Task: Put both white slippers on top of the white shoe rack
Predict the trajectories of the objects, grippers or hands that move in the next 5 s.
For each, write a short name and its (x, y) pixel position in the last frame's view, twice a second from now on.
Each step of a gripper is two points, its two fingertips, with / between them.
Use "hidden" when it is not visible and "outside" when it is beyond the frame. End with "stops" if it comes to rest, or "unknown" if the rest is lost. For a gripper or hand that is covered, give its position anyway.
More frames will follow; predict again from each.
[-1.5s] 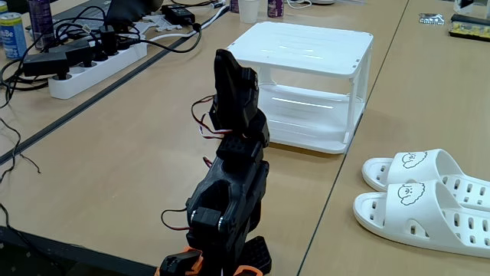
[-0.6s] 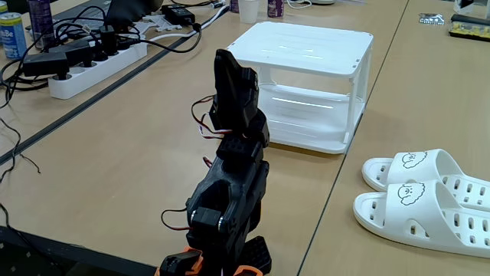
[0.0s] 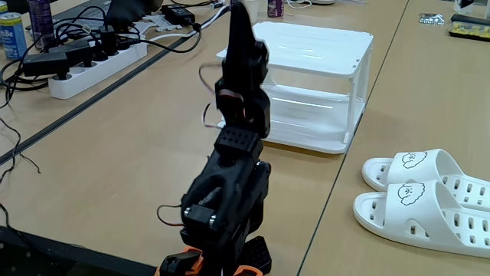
white slipper: (430, 178) (430, 178) (430, 178) (430, 178) (430, 178) (430, 178) (430, 178) (438, 182) (444, 188) stops
white slipper: (427, 219) (427, 219) (427, 219) (427, 219) (427, 219) (427, 219) (427, 219) (428, 223) (430, 229) stops
gripper: outside outside outside (386, 61)/(383, 69) (379, 115)/(372, 126) (383, 128)/(377, 138) (400, 143)/(393, 153) (433, 164)/(425, 174) (449, 179)/(441, 189) (438, 161)/(430, 172) (444, 162)/(437, 172)

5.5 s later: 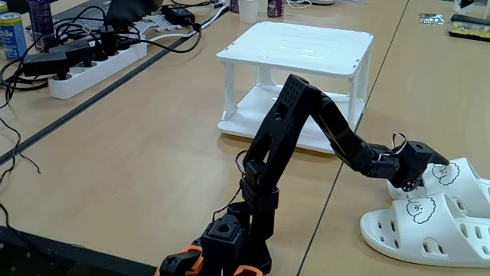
white slipper: (448, 189) (449, 189) (453, 190) (441, 148) (402, 48) (355, 12) (303, 20) (262, 27) (261, 30) stops
gripper: (451, 166)/(443, 176) (451, 166)/(443, 176) (458, 171)/(451, 179) (469, 137)/(468, 138) (420, 11)/(419, 13) outside outside (255, 15)/(254, 17) (255, 16)/(250, 35) (259, 15)/(254, 34) (319, 7)/(313, 28)

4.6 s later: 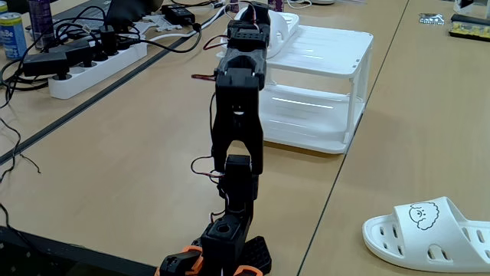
white slipper: (433, 236) (433, 236) (433, 236) (433, 237) (436, 238) (438, 239) (439, 239) (440, 239) (446, 232) (456, 180) (458, 107)
gripper: (259, 14)/(254, 34) (358, 27)/(351, 48) (421, 141)/(408, 159) (418, 181)/(404, 198) (422, 196)/(409, 212) (414, 208)/(400, 224) (428, 208)/(413, 224) (448, 209)/(434, 225) (452, 216)/(447, 222) (464, 161)/(463, 163) (467, 79)/(466, 81)

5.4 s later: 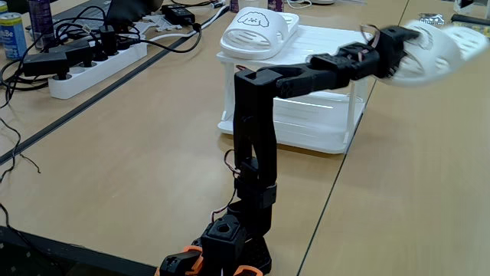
white slipper: (431, 52) (366, 26) (339, 25) (329, 26) (320, 29) (315, 34) (314, 41) stops
gripper: (421, 36)/(420, 38) (362, 10)/(361, 12) (330, 6)/(330, 8) (327, 12)/(326, 14) (320, 12)/(319, 14) (319, 12)/(315, 24) (323, 22)/(318, 36) (318, 20)/(313, 35) (308, 27)/(307, 31) (305, 59)/(304, 60) (305, 65)/(305, 66)

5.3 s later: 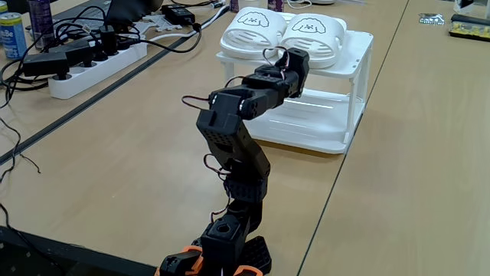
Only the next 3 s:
gripper: (308, 59)/(308, 60) (300, 57)/(300, 58) (297, 46)/(297, 47) (288, 54)/(288, 55) (278, 16)/(278, 16) (228, 40)/(228, 39) (223, 50)/(224, 49)

